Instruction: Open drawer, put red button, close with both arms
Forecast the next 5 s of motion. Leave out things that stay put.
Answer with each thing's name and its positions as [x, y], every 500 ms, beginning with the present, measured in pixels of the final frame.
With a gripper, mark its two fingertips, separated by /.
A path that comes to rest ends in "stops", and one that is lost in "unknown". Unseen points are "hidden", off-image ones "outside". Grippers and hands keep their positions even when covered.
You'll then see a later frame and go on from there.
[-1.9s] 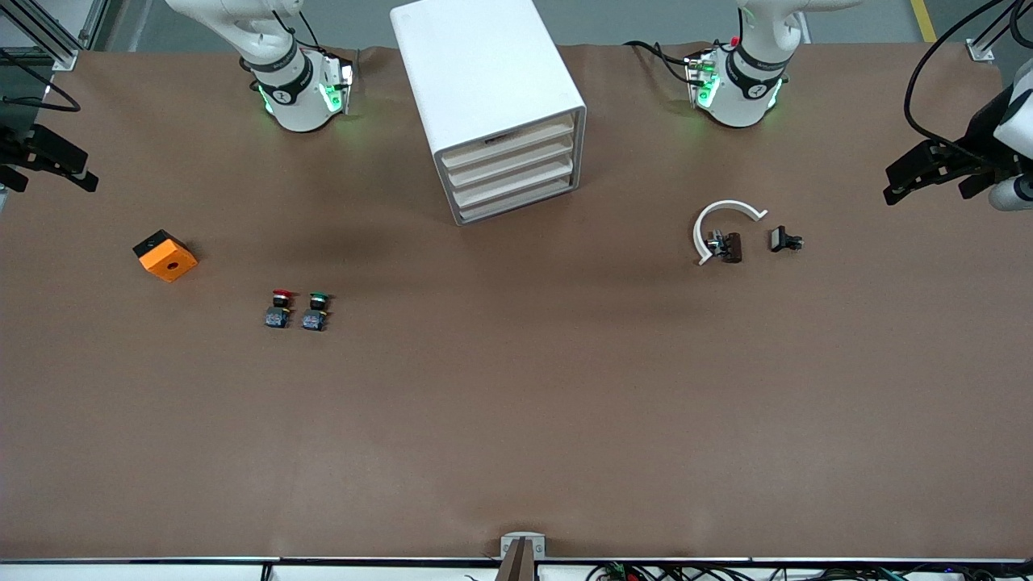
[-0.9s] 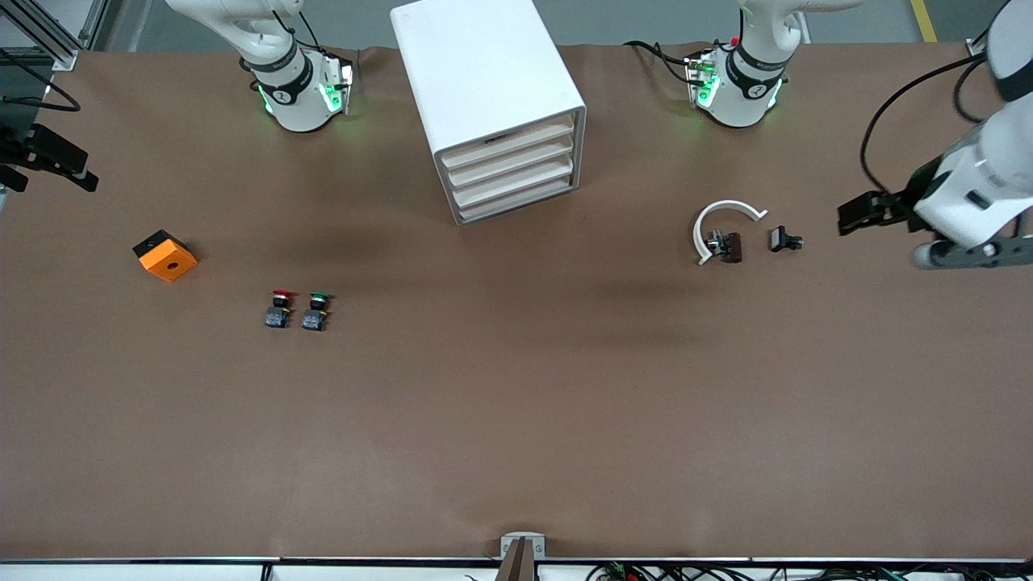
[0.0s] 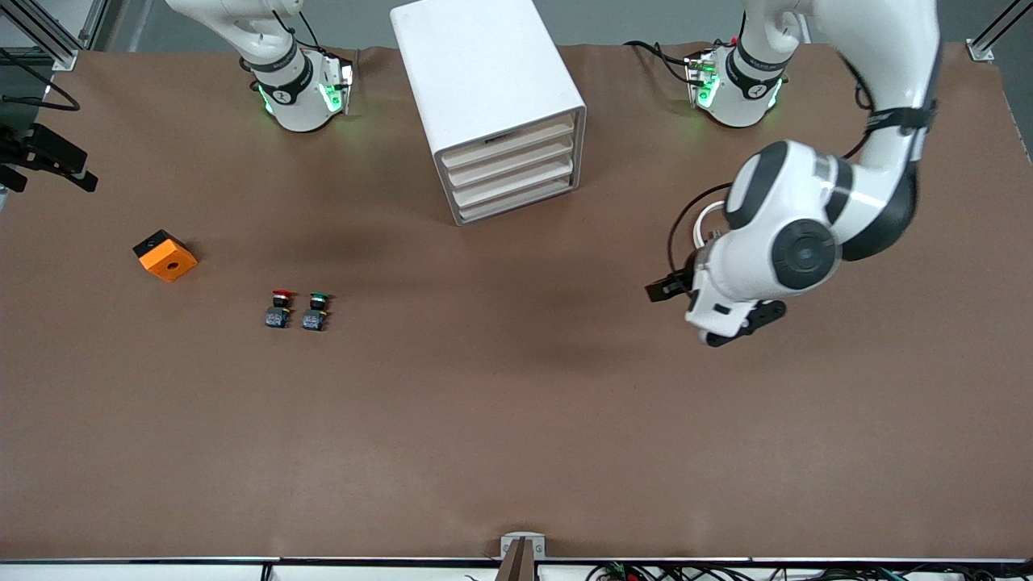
white drawer: [500, 127] [500, 127] [500, 127] [500, 127] [500, 127] [500, 127] [500, 127] [500, 127] [510, 150] [516, 169] [522, 184]
robot's left gripper: [658, 287]/[703, 267] [594, 277]/[623, 239] [557, 262]/[568, 217] [525, 240]/[527, 201] [515, 209]/[513, 173] [516, 189]/[514, 161] [514, 174]/[513, 156] [513, 165]/[512, 160] [524, 186]/[523, 181] [530, 206]/[529, 201] [537, 220]/[537, 215]
robot's right gripper: [27, 186]/[93, 186] [27, 187]/[94, 187] [16, 185]/[84, 185] [55, 220]/[116, 220] [90, 263]/[146, 263] [167, 296]/[216, 303] [218, 319]/[261, 326] [235, 320]/[275, 326] [241, 316]/[281, 322] [248, 314]/[288, 319] [255, 315]/[287, 319]

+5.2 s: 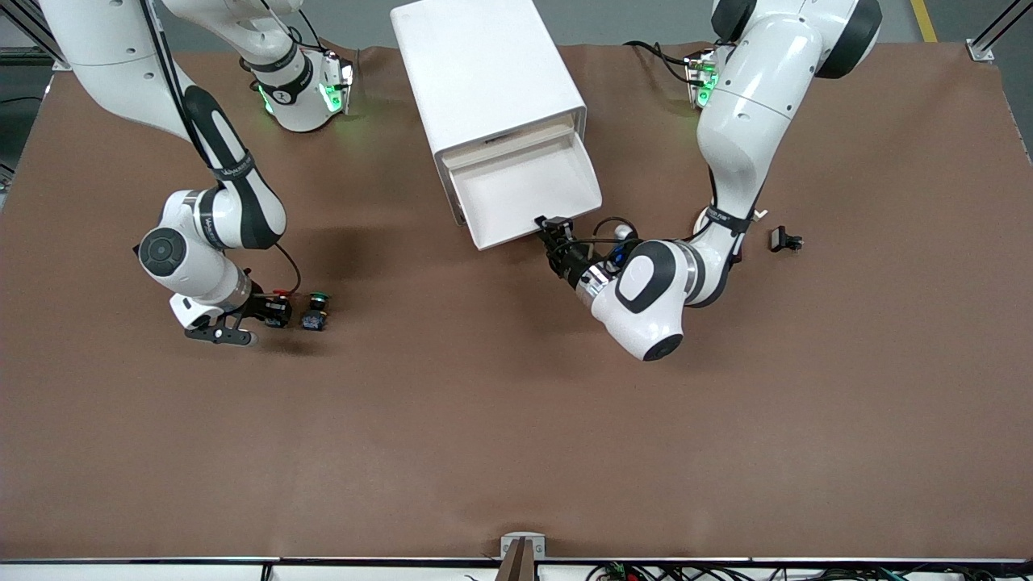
red push button: [279, 310] [283, 303] [316, 277] [402, 235] [475, 195] [511, 183] [525, 189] [523, 196] stops
robot's left gripper: [538, 228]/[537, 219] [547, 268]/[547, 231] [589, 318]/[587, 273] [642, 336]/[646, 282] [695, 337]/[718, 287] [753, 329]/[796, 290] [778, 313]/[833, 285] [777, 310]/[833, 285] [781, 310]/[836, 286] [773, 311]/[827, 288] [684, 322]/[735, 306]
robot's right gripper: [260, 316]/[283, 319] [264, 310]/[281, 313] [298, 285]/[316, 293] [385, 243]/[402, 254] [458, 197]/[473, 210] [499, 185]/[513, 198] [510, 191]/[523, 203] [504, 188]/[529, 211] [484, 198]/[518, 227] [370, 259]/[413, 284] [212, 306]/[262, 316]

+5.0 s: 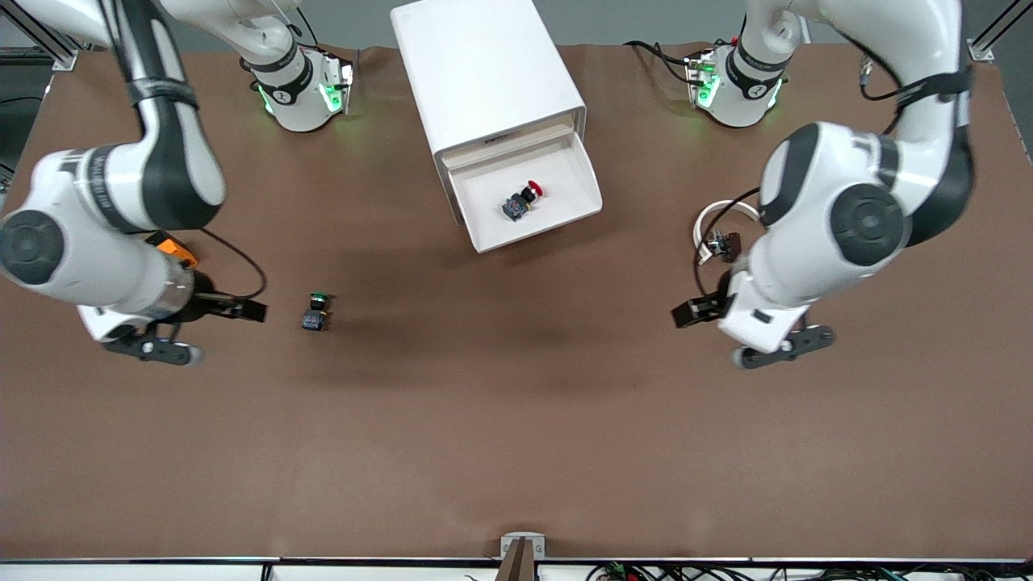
white drawer: [523, 189] [523, 189] [523, 189] [523, 189] [521, 183] [513, 161] [505, 140] [501, 128] stops
robot's left gripper: [680, 321]/[731, 307] [600, 308]/[648, 295] [556, 291]/[600, 278] [537, 272]/[579, 259] [516, 250]/[558, 237] [504, 220]/[545, 209] [494, 198]/[535, 189] [490, 189]/[530, 179] [494, 207]/[534, 195] [561, 293]/[601, 273] [638, 335]/[680, 313]
robot's right gripper: [208, 307]/[257, 316] [114, 312]/[169, 314] [82, 297]/[140, 299] [44, 249]/[106, 250] [23, 224]/[89, 225] [35, 223]/[99, 222] [33, 215]/[99, 213] [31, 213]/[98, 210] [37, 203]/[104, 200] stops

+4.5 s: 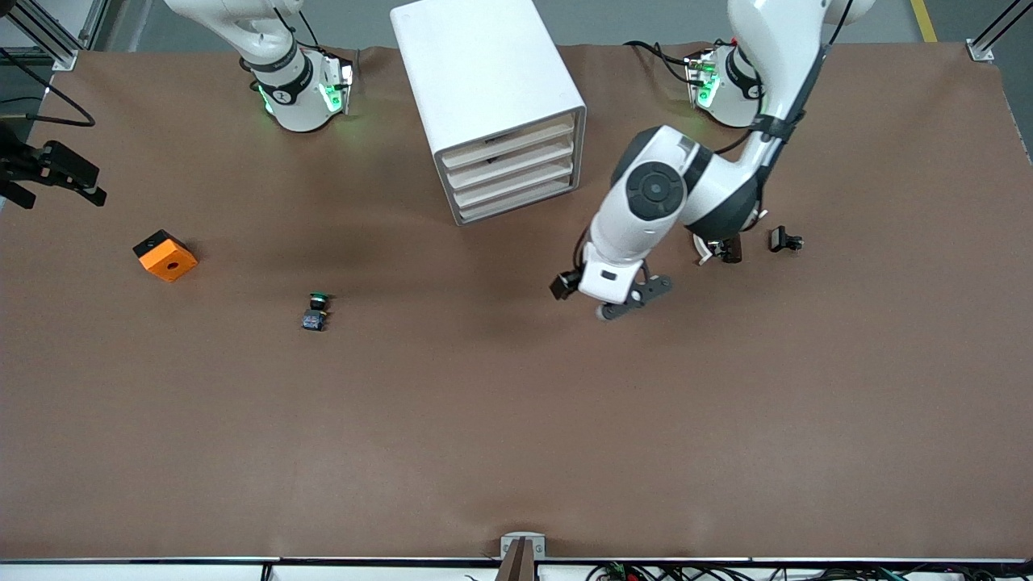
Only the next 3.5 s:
robot's left gripper: [565, 296]/[605, 275] [643, 337]/[685, 314] [770, 346]/[816, 322] [830, 286]/[885, 266] [872, 205]/[939, 198] [860, 173]/[928, 171] [858, 172]/[927, 171] [867, 171]/[936, 169]

